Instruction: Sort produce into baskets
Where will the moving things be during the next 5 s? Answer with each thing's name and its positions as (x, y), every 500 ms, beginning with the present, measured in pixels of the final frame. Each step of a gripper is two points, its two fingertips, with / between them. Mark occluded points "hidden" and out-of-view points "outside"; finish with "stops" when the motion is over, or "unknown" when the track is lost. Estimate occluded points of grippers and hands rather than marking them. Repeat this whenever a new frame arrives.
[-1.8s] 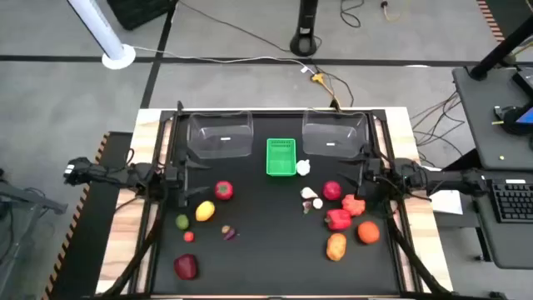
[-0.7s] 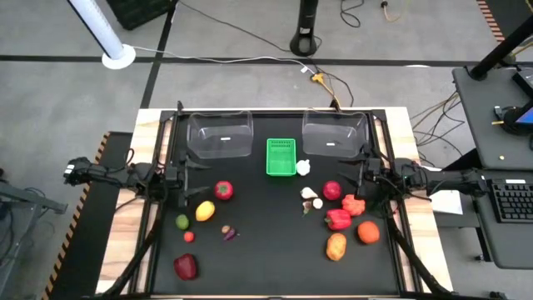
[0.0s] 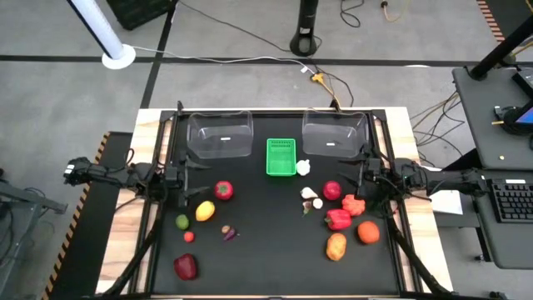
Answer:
yellow lemon: (205, 211) (205, 211) (205, 211) (205, 211) (205, 211) (205, 211) (205, 211) (204, 211) (205, 212) (207, 194) (211, 163)
left gripper: (211, 187)/(212, 167) (211, 187)/(212, 167) (210, 186)/(211, 167) (204, 179)/(204, 162) (195, 177)/(197, 161) (196, 196)/(203, 178) (199, 210)/(210, 193) (201, 217)/(212, 202) (204, 220)/(212, 205) (209, 200)/(211, 188) (215, 169)/(210, 157)
right gripper: (338, 173)/(339, 161) (339, 172)/(341, 158) (345, 157)/(345, 148) (352, 144)/(351, 136) (347, 134)/(349, 126) (327, 132)/(334, 125) (320, 133)/(327, 126) stops

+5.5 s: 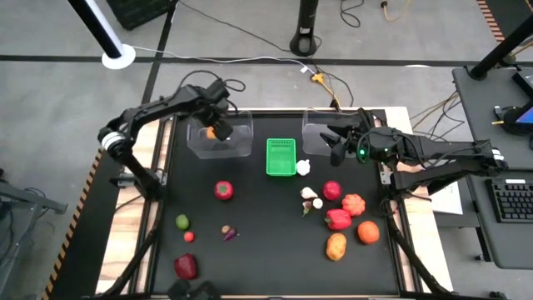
yellow lemon: (214, 132) (214, 136) (214, 139) stops
red tomato: (331, 190) (331, 190) (331, 190) (331, 190) (331, 190) (331, 190) (331, 190) (332, 190) (332, 191) (332, 191) (320, 177)
left gripper: (222, 137)/(210, 127) (222, 142)/(210, 131) (222, 145)/(209, 133) (222, 146)/(209, 134) (223, 147)/(207, 133) (225, 147)/(206, 133) (223, 149)/(205, 133) (219, 153)/(206, 136) (214, 158)/(209, 141) (209, 164)/(212, 146) (228, 157)/(230, 140)
right gripper: (320, 133)/(327, 126) (320, 133)/(327, 126) (320, 135)/(328, 127) (321, 136)/(329, 127) (321, 136)/(329, 127) (321, 136)/(329, 127) (317, 145)/(323, 136) (317, 161)/(323, 150) (322, 179)/(326, 165) (326, 198)/(329, 181) (317, 185)/(320, 167)

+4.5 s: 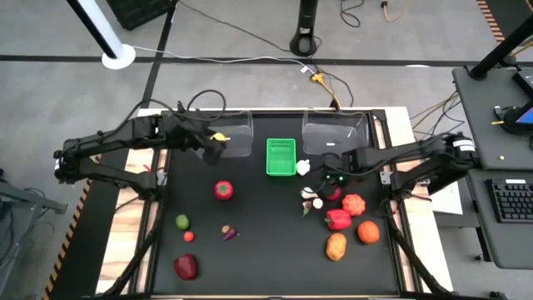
red tomato: (332, 191) (320, 177) (308, 163) (296, 149) (295, 149) (295, 148) (292, 147) (264, 134) (233, 125) (228, 130) (234, 134)
left gripper: (209, 164)/(212, 146) (228, 157)/(230, 140) (247, 150)/(249, 134) (266, 143)/(268, 127) (284, 155)/(285, 135) (294, 161)/(292, 139) (292, 159)/(291, 138) (266, 145)/(263, 126) (238, 134)/(229, 119) (237, 139)/(223, 124) (243, 141)/(227, 127)
right gripper: (326, 198)/(329, 181) (317, 185)/(320, 167) (308, 171)/(311, 154) (298, 157)/(301, 141) (298, 157)/(301, 141) (297, 157)/(300, 141) (296, 157)/(299, 138) (298, 155)/(298, 138) (298, 154)/(297, 140) stops

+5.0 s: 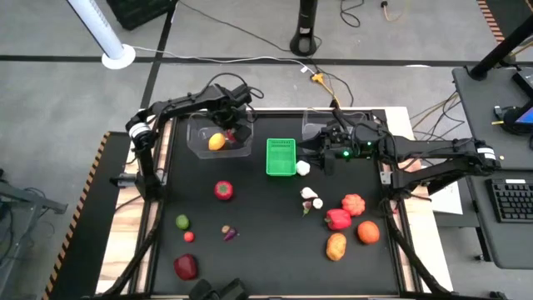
large white mushroom: (308, 193) (308, 193) (308, 193) (308, 193) hidden hidden hidden (336, 127) (338, 138) (331, 142) (326, 145)
left gripper: (243, 141)/(227, 127) (241, 141)/(224, 126) (238, 144)/(222, 127) (228, 152)/(221, 132) (226, 152)/(221, 132) (227, 152)/(222, 132) (226, 161)/(226, 141) (224, 172)/(232, 152) (224, 172)/(232, 152) (220, 179)/(230, 160) (221, 189)/(229, 171)
right gripper: (297, 156)/(297, 142) (300, 161)/(302, 148) (305, 171)/(306, 157) (311, 195)/(309, 180) (310, 204)/(309, 186) (307, 204)/(309, 190) (314, 169)/(319, 159) (329, 131)/(336, 122) (331, 142)/(337, 133) (324, 145)/(339, 134) (320, 146)/(341, 134)

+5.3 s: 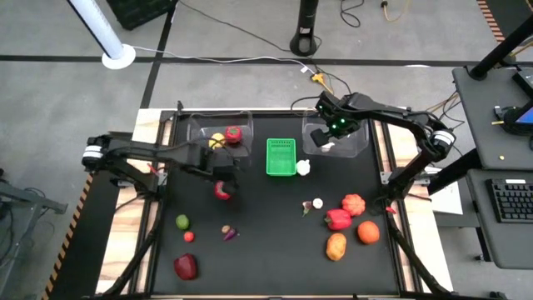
red tomato: (223, 190) (223, 190) (224, 192) (224, 193) (218, 171) (208, 133) (207, 130) (207, 133) (209, 132) hidden hidden
left gripper: (225, 199)/(231, 179) (227, 201)/(230, 182) (228, 202)/(230, 184) (228, 203)/(230, 186) (224, 180)/(220, 164) (218, 140)/(205, 127) (218, 136)/(203, 123) (219, 138)/(201, 125) (219, 141)/(201, 126) (219, 152)/(212, 135) (220, 166)/(226, 146)
right gripper: (318, 146)/(341, 133) (318, 146)/(341, 133) (319, 144)/(341, 132) (320, 143)/(341, 131) (321, 141)/(343, 129) (324, 139)/(346, 127) (325, 138)/(346, 127) (325, 138)/(346, 127) (330, 135)/(350, 124) (327, 161)/(339, 148) (322, 195)/(323, 179)

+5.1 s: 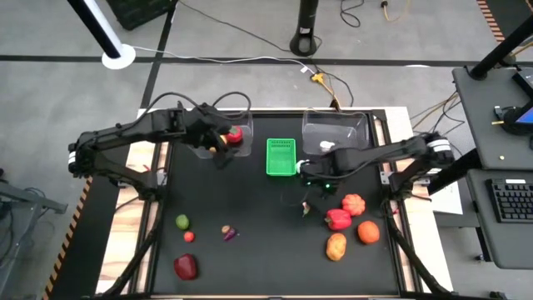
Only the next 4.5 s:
round white mushroom: hidden hidden hidden (284, 202) (277, 203) (272, 204) (274, 205) stops
small brown-capped mushroom: (306, 206) (306, 205) (297, 207) (260, 218) (246, 225) (236, 229) stops
left gripper: (220, 168)/(228, 148) (220, 168)/(229, 148) (221, 168)/(229, 148) (224, 172)/(232, 153) (238, 191)/(246, 173) (254, 208)/(262, 192) (267, 218)/(276, 201) (269, 220)/(279, 203) stops
right gripper: (321, 202)/(320, 185) (316, 210)/(317, 193) (311, 216)/(315, 200) (308, 215)/(312, 199) (305, 214)/(308, 198) (305, 212)/(307, 194) (311, 205)/(311, 187) (312, 197)/(311, 180) stops

